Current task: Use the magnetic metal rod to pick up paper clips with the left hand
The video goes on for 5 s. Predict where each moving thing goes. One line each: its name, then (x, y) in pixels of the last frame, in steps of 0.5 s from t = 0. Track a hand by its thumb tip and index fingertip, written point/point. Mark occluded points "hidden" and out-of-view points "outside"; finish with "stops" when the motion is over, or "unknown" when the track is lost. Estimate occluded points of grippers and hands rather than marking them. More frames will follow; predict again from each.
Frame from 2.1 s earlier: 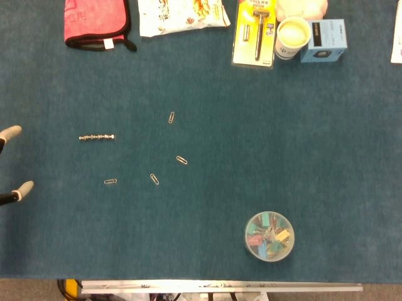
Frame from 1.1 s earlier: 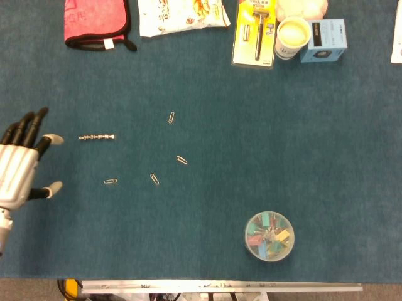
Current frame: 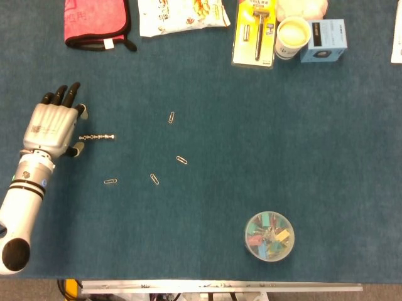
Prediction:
beaded magnetic metal rod: (97, 137) (97, 137) (97, 137) (97, 137) (97, 137) (96, 137) (95, 136) (99, 139) (98, 146) (101, 154) (110, 165)
left robot hand: (82, 144)/(85, 117) (82, 146)/(85, 124) (89, 145)/(89, 129) (85, 144)/(84, 130) (83, 144)/(81, 133) (82, 143)/(80, 134) (81, 140)/(79, 134) (82, 142)/(81, 135) (88, 145)/(87, 140) (94, 153)/(94, 147) (103, 165)/(103, 158)

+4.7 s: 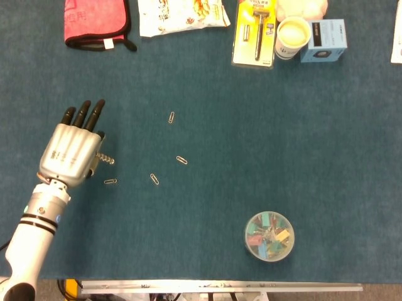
beaded magnetic metal rod: (104, 157) (114, 170) (116, 176) (114, 178) (111, 178) (110, 179) (122, 180) (135, 179) (141, 176) (146, 177) (130, 170)
silver paper clip: (111, 181) (111, 181) (112, 181) (113, 182) (111, 182) (111, 183) (123, 183) (137, 182) (142, 180) (146, 181) (132, 174)
silver paper clip: (155, 179) (155, 179) (155, 179) (155, 179) (155, 179) (155, 179) (155, 179) (155, 179) (155, 179) (155, 179) (141, 173)
left robot hand: (97, 157)/(97, 150) (107, 170)/(107, 163) (110, 176)/(111, 170) (109, 178)/(110, 171) (105, 178)/(106, 172) (105, 179)/(105, 173) (117, 180)/(118, 173) (131, 179)/(133, 173) (137, 176)/(139, 170) (141, 177)/(143, 171) (125, 170)/(126, 164)

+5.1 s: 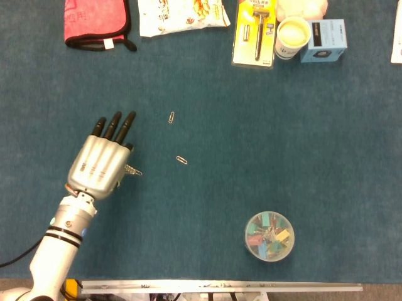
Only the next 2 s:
beaded magnetic metal rod: (126, 168) (97, 160) (77, 162) (89, 147) (89, 147)
silver paper clip: (128, 172) (100, 166) (80, 169) (79, 161) (79, 161)
silver paper clip: (137, 172) (109, 164) (89, 167) (88, 164) (88, 164)
left robot hand: (121, 168)/(122, 162) (92, 160)/(92, 154) (68, 161)/(69, 154) (49, 164)/(51, 129) (39, 159)/(41, 129)

